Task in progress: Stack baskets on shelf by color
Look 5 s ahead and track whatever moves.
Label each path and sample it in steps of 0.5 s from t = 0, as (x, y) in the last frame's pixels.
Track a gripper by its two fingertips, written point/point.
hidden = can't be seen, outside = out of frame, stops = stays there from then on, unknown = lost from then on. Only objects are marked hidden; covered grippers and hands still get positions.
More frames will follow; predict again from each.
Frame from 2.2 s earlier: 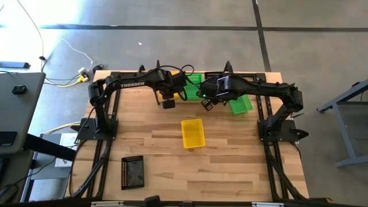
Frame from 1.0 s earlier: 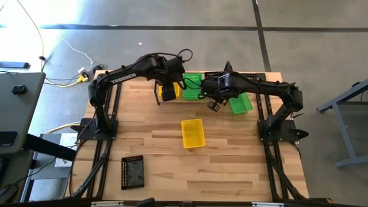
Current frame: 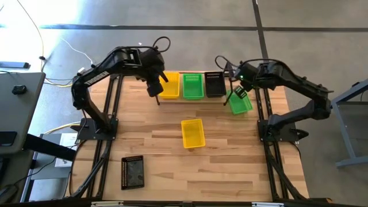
green plastic basket: (240, 101) (240, 101) (240, 101) (240, 101) (239, 101) (239, 101) (240, 102) (243, 102) (247, 99) (246, 85) (236, 62)
robot's right gripper: (244, 82)/(248, 80) (244, 100)/(246, 98) (244, 112)/(244, 109) (241, 116)/(241, 111) (240, 116)/(240, 111) (240, 115)/(239, 110) (242, 115)/(242, 111) (243, 114)/(243, 114) (242, 112)/(242, 112) (239, 101)/(239, 101) (229, 76)/(229, 76)

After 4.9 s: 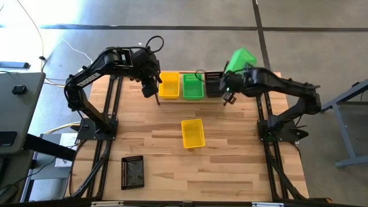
green plastic basket: (240, 64) (219, 57) (203, 66) (195, 77) (193, 81) (193, 82) (194, 83) stops
robot's right gripper: (233, 81)/(233, 81) (214, 71)/(214, 71) (200, 84)/(200, 84) (194, 93)/(194, 93) (194, 96)/(194, 96) (195, 96)/(195, 96) (195, 96)/(195, 95) (194, 97)/(195, 93) (191, 93)/(192, 89) (191, 82)/(193, 80) (186, 80)/(190, 79)

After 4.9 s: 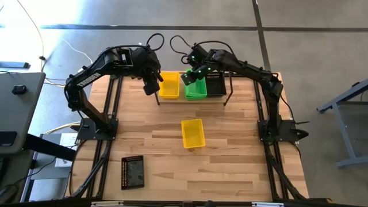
robot's left gripper: (153, 71)/(156, 76) (154, 71)/(156, 76) (154, 71)/(156, 76) (154, 71)/(155, 76) (154, 71)/(155, 76) (154, 71)/(155, 76) (153, 72)/(154, 77) (155, 84)/(156, 89) (161, 92)/(161, 98) (168, 103)/(169, 110) (184, 119)/(184, 127)
robot's right gripper: (187, 80)/(190, 79) (186, 85)/(190, 84) (185, 89)/(189, 88) (187, 90)/(191, 89) (183, 89)/(186, 88) (179, 90)/(183, 89) (181, 89)/(184, 88) (188, 91)/(191, 88) (201, 83)/(205, 80) (215, 77)/(218, 74) (225, 77)/(229, 73)

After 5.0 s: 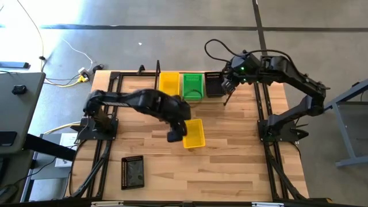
yellow plastic basket: (193, 133) (193, 133) (193, 133) (193, 133) (193, 133) (192, 132) (191, 124) (182, 105) (170, 85) (169, 83) (169, 82)
robot's left gripper: (184, 119)/(184, 127) (191, 133)/(191, 141) (195, 142)/(195, 150) (189, 145)/(188, 152) (190, 145)/(190, 150) (187, 149)/(187, 149) (184, 140)/(184, 140) (173, 120)/(173, 120) (166, 99)/(166, 99) (163, 93)/(163, 93) (163, 93)/(163, 93)

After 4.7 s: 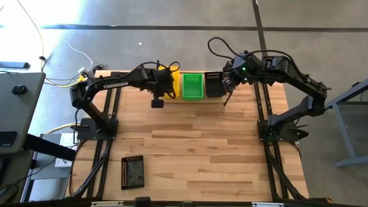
robot's left gripper: (163, 92)/(163, 92) (163, 93)/(163, 93) (163, 93)/(163, 93) (163, 90)/(163, 94) (162, 88)/(162, 94) (156, 98)/(157, 104) (140, 113)/(143, 118) (133, 128)/(137, 132) (128, 137)/(133, 140) (120, 149)/(126, 151) (116, 159)/(123, 161)
robot's right gripper: (227, 76)/(231, 74) (227, 76)/(231, 74) (227, 76)/(231, 74) (228, 74)/(232, 72) (226, 76)/(230, 74) (221, 83)/(225, 81) (218, 95)/(221, 92) (217, 102)/(220, 98) stops

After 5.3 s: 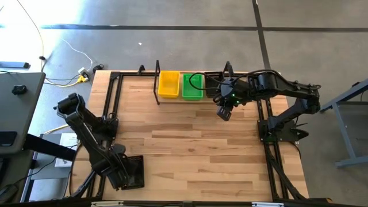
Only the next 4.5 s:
black plastic basket: (133, 172) (133, 172) (137, 170) (148, 163) (159, 155) (168, 146) (177, 137) (183, 132) (187, 132) (188, 132)
robot's left gripper: (117, 163)/(123, 165) (118, 168)/(124, 169) (124, 170)/(125, 170) (137, 164)/(137, 164) (151, 149)/(151, 149) (163, 138)/(163, 138) (173, 130)/(173, 130) (176, 129)/(176, 129) (179, 131)/(179, 131) (180, 131)/(180, 131)
robot's right gripper: (217, 104)/(219, 100) (217, 104)/(219, 100) (217, 109)/(219, 104) (213, 120)/(214, 115) (202, 139)/(201, 134) (190, 147)/(189, 142) (184, 152)/(182, 147) (184, 151)/(183, 146) (187, 150)/(187, 145) (189, 148)/(189, 147)

